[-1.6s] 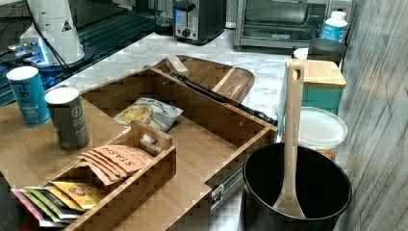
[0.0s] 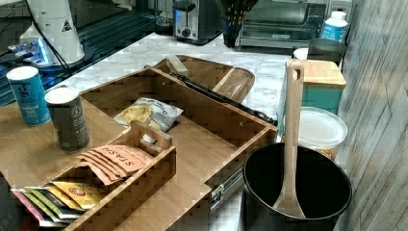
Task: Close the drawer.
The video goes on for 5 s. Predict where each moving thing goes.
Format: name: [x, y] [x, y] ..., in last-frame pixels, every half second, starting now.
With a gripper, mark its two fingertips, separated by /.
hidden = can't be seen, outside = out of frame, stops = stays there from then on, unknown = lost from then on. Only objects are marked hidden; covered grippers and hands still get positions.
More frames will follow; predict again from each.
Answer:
wooden drawer with black handle: [178, 128] [178, 128] [178, 128] [178, 128] [178, 128] [178, 128] [174, 130] [161, 139] [132, 156] [114, 168] [101, 177]
small bag of chips: [149, 117] [149, 117] [149, 117] [149, 117] [149, 117] [149, 117] [146, 118] [141, 121] hidden hidden hidden
black robot gripper: [231, 48]/[227, 46] [237, 62]/[232, 61] [242, 77]/[238, 75] [246, 90]/[241, 88] [240, 95]/[235, 93] [235, 101]/[230, 98] [226, 105]/[221, 103] [211, 111]/[206, 108] [187, 126]/[181, 123] [170, 136]/[164, 132] [157, 142]/[151, 138]

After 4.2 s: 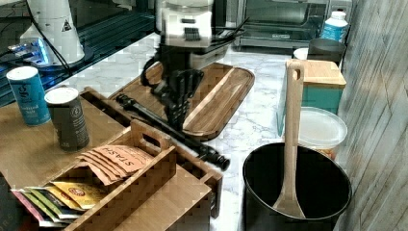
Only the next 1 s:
wooden drawer with black handle: [121, 163] [109, 172] [101, 177]
black robot gripper: [177, 132]/[171, 129] [165, 138]/[159, 135] [157, 142]/[151, 138]

